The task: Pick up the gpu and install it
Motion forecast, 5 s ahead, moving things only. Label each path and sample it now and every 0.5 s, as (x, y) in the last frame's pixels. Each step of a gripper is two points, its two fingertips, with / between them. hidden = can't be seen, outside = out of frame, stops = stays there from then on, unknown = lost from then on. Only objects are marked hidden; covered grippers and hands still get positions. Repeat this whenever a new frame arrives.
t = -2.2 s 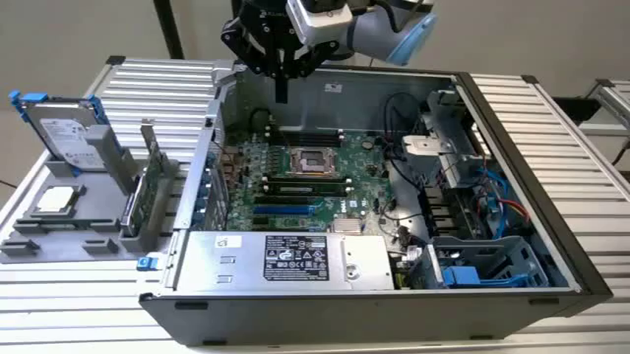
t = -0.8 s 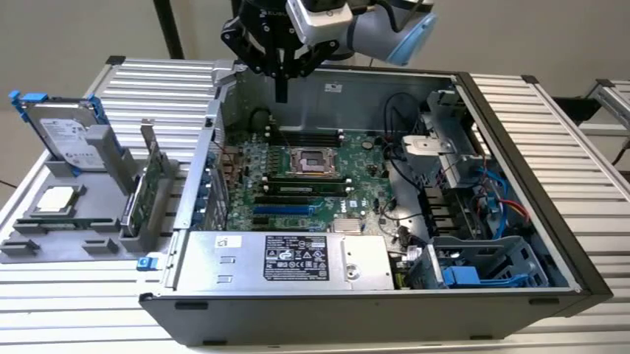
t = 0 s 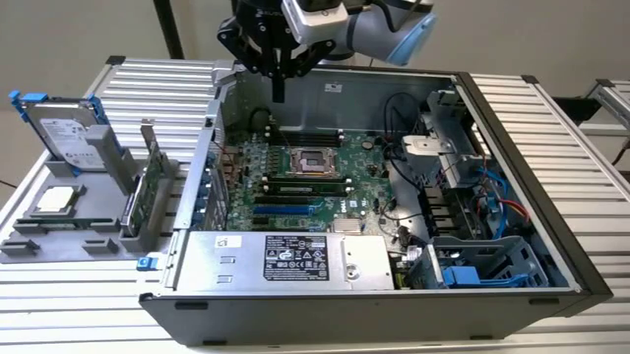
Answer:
gripper: (281, 100)/(281, 100) (279, 100)/(279, 100) (276, 100)/(276, 100) (272, 100)/(272, 100) (268, 100)/(268, 100) (264, 100)/(264, 100) (259, 100)/(259, 100) (255, 100)/(255, 100) (251, 99)/(251, 99) (247, 99)/(247, 99) (243, 99)/(243, 99)

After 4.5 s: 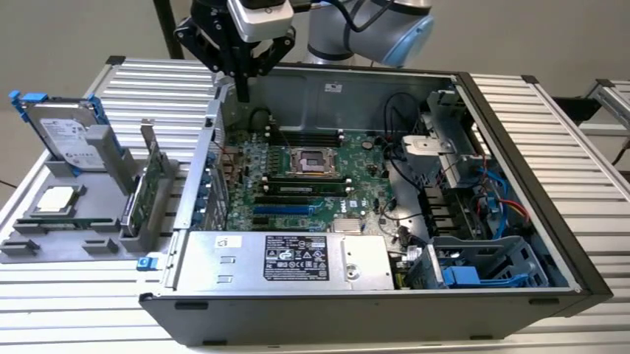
gripper: (247, 99)/(247, 99) (243, 99)/(243, 99) (238, 99)/(238, 99) (234, 99)/(234, 99) (230, 99)/(230, 99) (225, 99)/(225, 99) (221, 99)/(221, 99) (217, 99)/(217, 99) (213, 99)/(213, 99) (210, 99)/(210, 99) (206, 99)/(206, 99)

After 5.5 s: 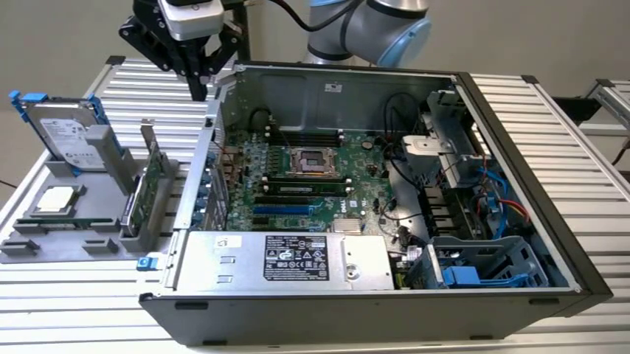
gripper: (203, 99)/(203, 99) (199, 99)/(199, 99) (196, 99)/(196, 99) (193, 98)/(193, 98) (189, 98)/(189, 98) (186, 98)/(186, 98) (183, 98)/(183, 98) (180, 98)/(180, 98) (177, 98)/(177, 98) (174, 98)/(174, 98) (171, 98)/(171, 98)

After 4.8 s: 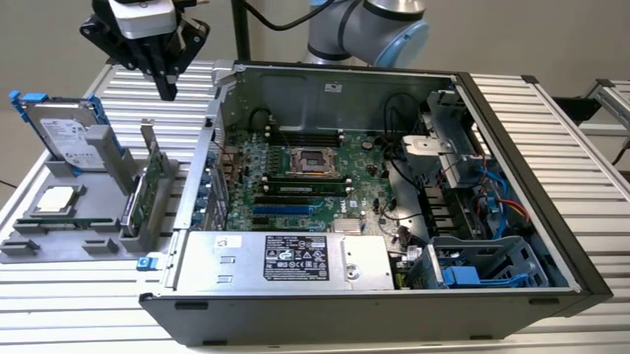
gripper: (172, 98)/(172, 98) (169, 98)/(169, 98) (166, 98)/(166, 98) (163, 98)/(163, 98) (160, 98)/(160, 98) (157, 98)/(157, 98) (154, 98)/(154, 98) (152, 98)/(152, 98) stops

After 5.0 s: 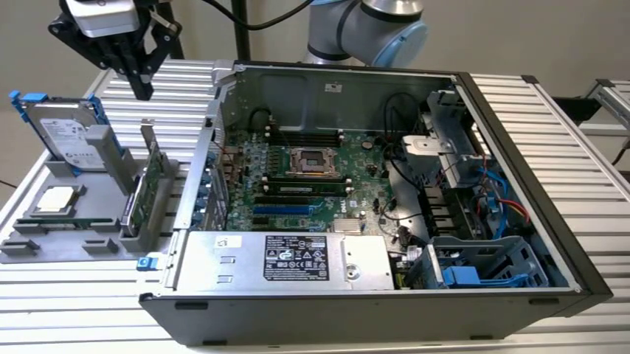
gripper: (148, 97)/(148, 97) (148, 97)/(148, 97) (147, 97)/(147, 97) (141, 98)/(141, 98) (138, 98)/(138, 98) (135, 98)/(135, 98) (132, 98)/(132, 98) (130, 98)/(130, 98) stops

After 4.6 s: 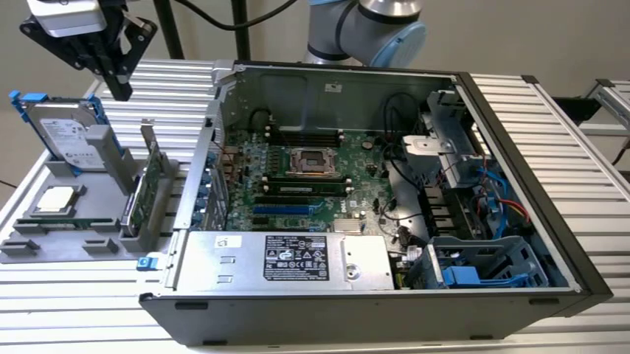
gripper: (127, 98)/(127, 98) (125, 98)/(125, 98) (123, 98)/(123, 98) (122, 98)/(122, 98) (120, 98)/(120, 98) (118, 98)/(118, 98) (116, 98)/(116, 98) (114, 98)/(114, 98) stops

